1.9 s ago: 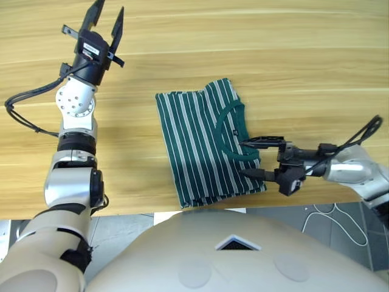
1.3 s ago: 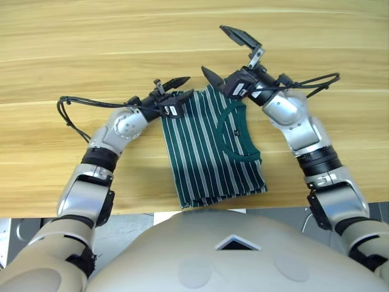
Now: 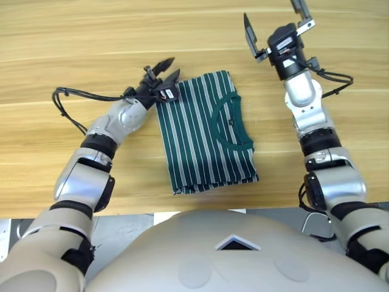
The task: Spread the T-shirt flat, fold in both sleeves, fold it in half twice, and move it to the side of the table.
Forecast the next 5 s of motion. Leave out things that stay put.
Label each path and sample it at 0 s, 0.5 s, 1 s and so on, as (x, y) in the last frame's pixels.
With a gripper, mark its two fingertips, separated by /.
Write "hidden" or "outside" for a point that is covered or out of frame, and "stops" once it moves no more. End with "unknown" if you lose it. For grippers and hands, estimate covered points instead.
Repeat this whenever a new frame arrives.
green striped T-shirt: (205, 133) (202, 107) (200, 89) (201, 86) (201, 86) (201, 86) (201, 86) (201, 86) (201, 87) (209, 107) (218, 118)
left gripper: (174, 58)/(180, 69) (128, 22)/(150, 26) (119, 8)/(143, 15) (148, 49)/(161, 71) (157, 117)/(159, 141) (158, 104)/(158, 128) (162, 109)/(161, 131) (164, 118)/(162, 133) (164, 127)/(163, 132) (165, 143)/(164, 147) (170, 136)/(169, 140)
right gripper: (290, 0)/(245, 13) (232, 39)/(212, 63) (200, 54)/(190, 89) (219, 88)/(209, 128) (237, 123)/(236, 149) (230, 114)/(232, 138) (230, 122)/(231, 134) (230, 127)/(231, 131) (231, 127)/(231, 132) (238, 149)/(238, 154) (249, 149)/(249, 154)

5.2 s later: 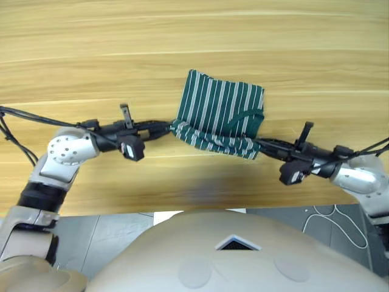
green striped T-shirt: (219, 116) (222, 103) (222, 96) (229, 87) (232, 84) (233, 83) (235, 82) (237, 80) stops
left gripper: (173, 125)/(172, 129) (187, 77)/(185, 81) (196, 70)/(196, 75) (185, 47)/(194, 67) (183, 36)/(196, 67) (192, 56)/(202, 94) (191, 55)/(200, 92) (190, 54)/(198, 91) (173, 50)/(188, 86) (176, 16)/(202, 55) (193, 29)/(204, 69)
right gripper: (253, 140)/(253, 145) (265, 94)/(264, 99) (258, 92)/(257, 97) (283, 62)/(270, 73) (284, 23)/(256, 43) (258, 7)/(223, 40) (263, 17)/(230, 49) (267, 26)/(237, 57) (299, 0)/(253, 0) (267, 19)/(236, 50) (268, 27)/(239, 58)

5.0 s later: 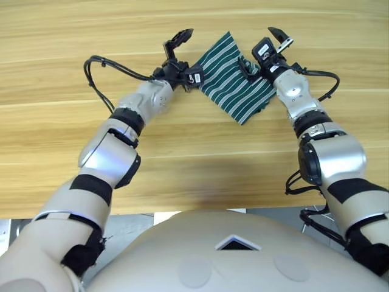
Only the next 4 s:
green striped T-shirt: (235, 78) (235, 78) (237, 78) (298, 88) (351, 98) (368, 109) stops
left gripper: (193, 29)/(204, 69) (198, 30)/(208, 73) (187, 31)/(202, 67) (121, 14)/(144, 30) (72, 6)/(102, 4) (102, 28)/(133, 28) (157, 28)/(178, 57) (172, 31)/(184, 61) (174, 30)/(185, 61)
right gripper: (268, 27)/(239, 58) (303, 28)/(267, 51) (301, 0)/(253, 12) (342, 35)/(300, 49) (378, 54)/(349, 68) (377, 21)/(368, 24) (325, 24)/(279, 39) (302, 48)/(265, 61) (304, 49)/(267, 61)

